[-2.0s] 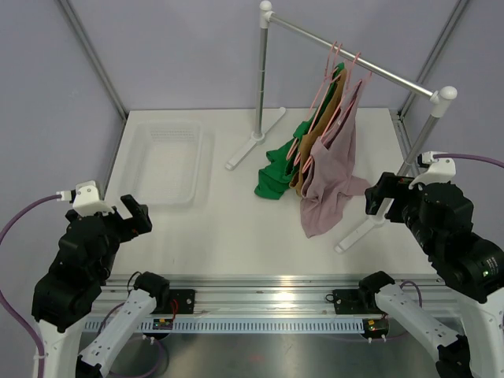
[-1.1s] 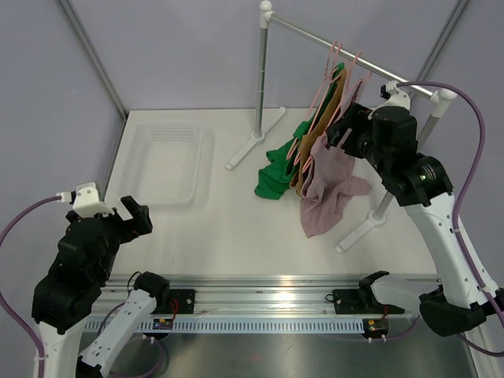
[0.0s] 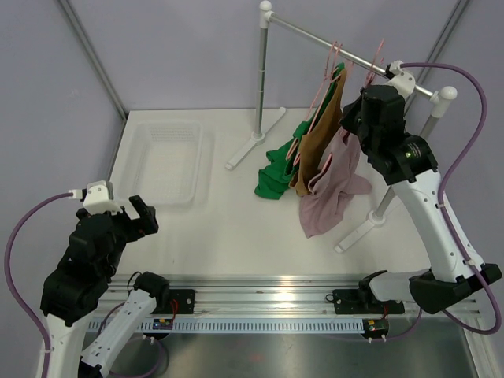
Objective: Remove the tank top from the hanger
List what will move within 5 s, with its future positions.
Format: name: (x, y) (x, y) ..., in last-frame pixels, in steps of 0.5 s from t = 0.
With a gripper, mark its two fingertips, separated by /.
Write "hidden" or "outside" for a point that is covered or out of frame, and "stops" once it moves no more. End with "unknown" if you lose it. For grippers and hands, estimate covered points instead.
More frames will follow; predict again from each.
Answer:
mauve tank top: (335, 172) (341, 175) (339, 204) (337, 231) (335, 248) (324, 238) (299, 223) (280, 227) (280, 244) (266, 244) (264, 244)
pink wire hanger: (356, 104) (370, 127) (364, 178) (352, 215) (343, 236) (334, 229) (317, 224) (293, 198) (323, 124) (382, 138) (377, 153)
robot's left gripper: (120, 215)/(153, 207) (130, 213)/(162, 207) (189, 182)/(211, 186) (255, 186)/(280, 201) (281, 187)/(307, 199) (295, 191)/(298, 192) (231, 182)/(231, 182) (206, 185)/(206, 185) (215, 213)/(215, 213) (191, 208)/(202, 210) (177, 208)/(205, 211)
robot's right gripper: (349, 110)/(350, 110) (360, 130)/(360, 130) (355, 207)/(355, 207) (345, 250)/(345, 250) (341, 246)/(342, 246) (337, 239)/(337, 239) (323, 237)/(323, 237) (306, 220)/(306, 220) (318, 152)/(318, 152) (372, 169)/(373, 169) (367, 156)/(367, 156)

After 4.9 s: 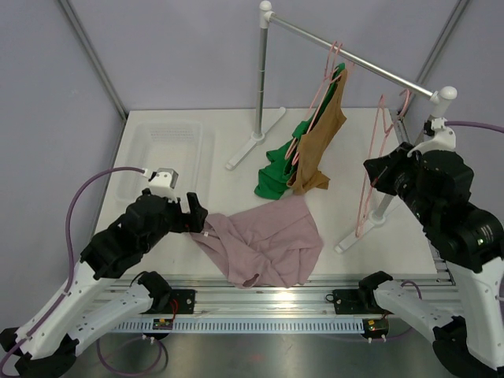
mauve tank top: (264, 244) (264, 244) (264, 244) (264, 244) (263, 243) (266, 242) (249, 234) (190, 182) (163, 170) (162, 175) (162, 175)
pink wire hanger: (378, 158) (367, 120) (378, 123) (376, 127) (379, 126) (379, 128) (379, 128) (379, 128) (378, 128) stops
robot's left gripper: (177, 207)/(206, 210) (174, 208)/(203, 211) (176, 208)/(204, 212) (216, 220)/(243, 228) (246, 245)/(271, 257) (261, 252)/(262, 252) (235, 208)/(236, 208) (166, 137)/(167, 137) (131, 137)/(159, 128) (135, 159)/(167, 151) (147, 204)/(176, 199)
robot's right gripper: (368, 162)/(369, 162) (360, 127)/(360, 127) (370, 130)/(370, 130) (358, 127)/(385, 143) (352, 186)/(381, 185) (348, 208)/(375, 198) (350, 209)/(376, 197) (349, 206)/(374, 192) (342, 189)/(365, 180) (338, 129)/(359, 137) (326, 108)/(343, 116)

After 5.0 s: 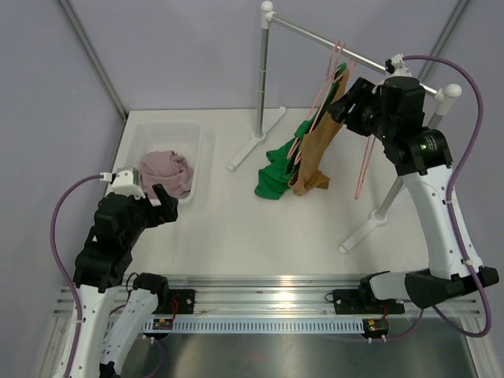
brown tank top: (319, 143) (320, 143) (323, 143) (325, 142) (332, 145) (329, 188) (313, 226) (304, 223) (303, 222) (288, 218) (272, 223)
green tank top: (296, 150) (296, 150) (297, 149) (298, 147) (298, 149) (304, 146) (308, 144) stops
pink wire hanger: (327, 103) (329, 103) (332, 103) (338, 97) (347, 107) (341, 163) (318, 204) (302, 198) (302, 198) (297, 206) (282, 207)
robot's left gripper: (147, 204)/(176, 199) (148, 200)/(177, 195) (148, 200)/(177, 195) (148, 200)/(177, 195) (148, 200)/(177, 195) (161, 197)/(188, 196) (209, 182)/(230, 196) (246, 183)/(270, 196) (256, 177)/(264, 181) (231, 169)/(231, 169) (198, 163)/(198, 163)
robot's right gripper: (329, 108)/(346, 116) (322, 105)/(333, 109) (326, 108)/(332, 110) (331, 108)/(331, 108) (342, 109)/(342, 109) (338, 169)/(339, 169) (324, 224)/(324, 224) (307, 211)/(307, 211) (307, 212)/(307, 212) (305, 216)/(305, 216) (298, 226)/(298, 226)

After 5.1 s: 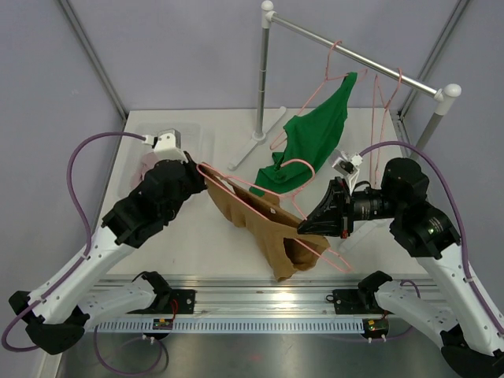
brown tank top: (269, 224) (272, 240) (259, 241) (259, 241) (259, 241) (259, 241) (259, 241) (259, 241) (259, 241) (260, 240) (240, 219)
pink wire hanger: (279, 206) (296, 128) (360, 112) (368, 142) (356, 116) (368, 116) (367, 126) (371, 124) stops
robot's left gripper: (202, 167)/(202, 167) (221, 199)/(221, 199) (187, 200)/(215, 207) (175, 206)/(205, 212) (174, 206)/(203, 211) (173, 206)/(203, 211) (176, 207)/(206, 212) (221, 219)/(249, 228) (252, 241)/(278, 254) (264, 247)/(265, 247) (222, 183)/(223, 183)
robot's right gripper: (299, 228)/(299, 227) (298, 165)/(298, 164) (355, 147)/(355, 147) (360, 160)/(361, 160) (346, 120)/(346, 120) (362, 126)/(362, 126) (349, 125)/(368, 136) (344, 139)/(374, 147) (352, 195)/(380, 189) (344, 211)/(368, 199) (346, 214)/(371, 199)

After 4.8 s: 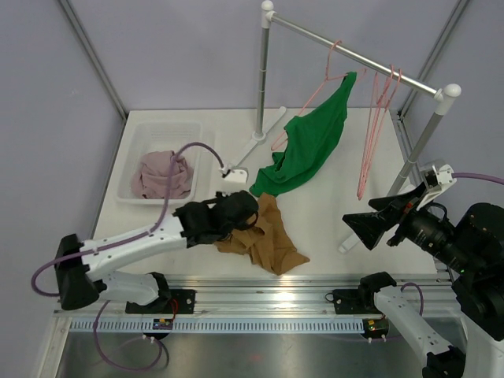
brown tank top: (262, 238) (196, 182) (154, 149) (160, 153) (167, 161) stops
pink wire hanger: (376, 129) (376, 129) (375, 128) (376, 127) (376, 125) (375, 123) (375, 122) stops
pink wire hanger: (374, 126) (369, 125) (367, 123) (368, 122) (369, 120) (369, 118) (368, 117) stops
robot's left gripper: (240, 211)/(240, 211) (171, 110)/(171, 110) (116, 71)/(116, 71) (126, 95)/(126, 95) (158, 146)/(158, 146) (169, 163)/(176, 161) (152, 144)/(178, 133) (119, 167)/(154, 159) (108, 217)/(143, 208) (114, 220)/(148, 213) (113, 218)/(147, 211)
robot's right gripper: (345, 214)/(370, 200) (346, 212)/(371, 197) (341, 205)/(366, 193) (335, 201)/(359, 191) (324, 200)/(345, 190) (324, 204)/(344, 194) (333, 207)/(356, 198) (364, 184)/(399, 185) (375, 197)/(412, 199) (375, 202)/(411, 204) (374, 201)/(410, 203)

